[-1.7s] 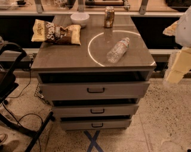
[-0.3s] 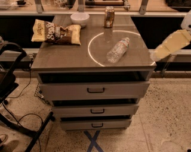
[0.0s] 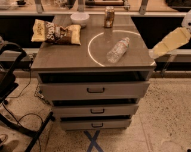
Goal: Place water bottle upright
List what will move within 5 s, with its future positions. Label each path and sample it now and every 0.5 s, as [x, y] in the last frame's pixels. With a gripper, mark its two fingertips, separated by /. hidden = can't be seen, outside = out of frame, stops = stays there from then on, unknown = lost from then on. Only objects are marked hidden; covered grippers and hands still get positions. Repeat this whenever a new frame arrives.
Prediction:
robot gripper with yellow fingers: [151, 55]/[190, 45] [149, 51]/[190, 48] [148, 43]/[187, 49] [147, 34]/[182, 50] [139, 26]/[176, 43] [131, 22]/[172, 37] [129, 26]/[169, 39] [125, 30]/[165, 38] [121, 32]/[163, 39] [116, 32]/[156, 42] [107, 33]/[145, 46]

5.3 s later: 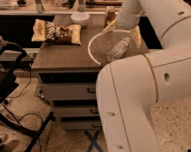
clear plastic water bottle: [118, 50] [118, 50] [118, 50] [115, 49] [114, 49] [115, 44] [119, 31] [129, 24] [128, 20] [142, 14] [151, 12]
robot gripper with yellow fingers: [102, 33]/[139, 47] [105, 45]/[133, 55] [107, 50]/[131, 57] [108, 49]/[123, 54] [109, 48]/[120, 53] [109, 43]/[121, 48] [113, 29]/[126, 34] [120, 20]/[134, 26] [120, 15]/[131, 21] [134, 6]/[140, 13] [142, 6]/[146, 7]

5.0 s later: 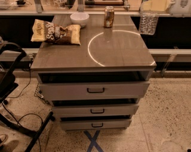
clear plastic water bottle: [151, 12] [145, 15] [142, 16] [136, 20] [131, 26] [125, 30] [120, 34] [117, 38] [113, 41] [111, 43] [111, 42]
robot gripper with yellow fingers: [142, 6]/[146, 7] [136, 12]/[140, 10] [133, 13]/[137, 11] [127, 19]/[132, 16] [122, 25]/[127, 20] [116, 30]/[121, 25] [111, 36]/[117, 30] [108, 39]/[114, 33] [105, 42]/[111, 36] [103, 45]/[109, 38] [102, 45]/[109, 38]

